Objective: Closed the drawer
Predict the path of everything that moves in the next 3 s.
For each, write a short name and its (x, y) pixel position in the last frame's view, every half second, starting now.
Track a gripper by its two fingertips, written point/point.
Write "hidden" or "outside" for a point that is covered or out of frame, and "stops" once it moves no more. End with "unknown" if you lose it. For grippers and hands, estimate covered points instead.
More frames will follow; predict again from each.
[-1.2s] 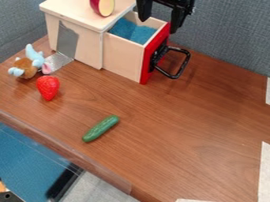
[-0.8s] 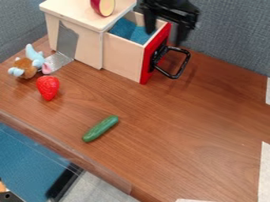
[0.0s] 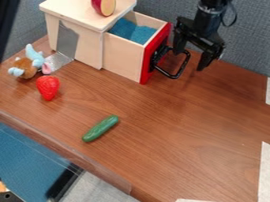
wooden drawer with red front and black handle: (135, 46) (134, 45) (129, 43) (122, 40) (104, 34) (97, 32) (97, 32)
black robot gripper: (176, 54)/(199, 70) (169, 65)/(187, 82) (168, 65)/(179, 76) (162, 63)/(168, 69) (143, 57)/(148, 62) (135, 54)/(143, 60) (153, 45)/(170, 57)

